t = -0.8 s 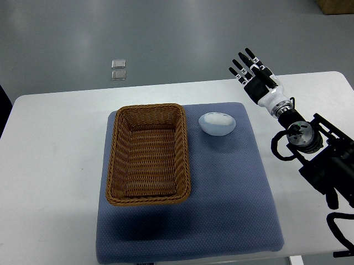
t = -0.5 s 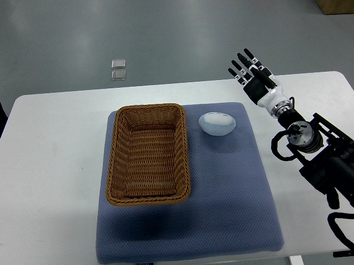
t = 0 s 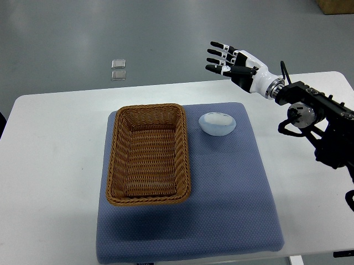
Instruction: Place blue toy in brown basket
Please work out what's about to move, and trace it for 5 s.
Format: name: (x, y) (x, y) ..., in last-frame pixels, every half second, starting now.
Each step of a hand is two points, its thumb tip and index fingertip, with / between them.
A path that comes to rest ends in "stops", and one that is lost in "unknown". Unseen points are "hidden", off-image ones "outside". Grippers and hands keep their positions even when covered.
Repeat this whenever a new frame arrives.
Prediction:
light blue plush toy: (217, 124) (217, 124) (217, 124) (219, 124) (211, 112) (172, 106) (139, 133) (149, 148) (152, 152) stops
black and white robot hand: (223, 69)/(211, 43) (218, 112)/(202, 84) (218, 129)/(204, 102) (219, 133)/(210, 108) (210, 117)/(207, 94) (172, 111)/(167, 86) (141, 139)/(133, 113) (151, 155)/(141, 130) (153, 160)/(136, 136) (143, 131)/(124, 101) (208, 38)/(190, 11)

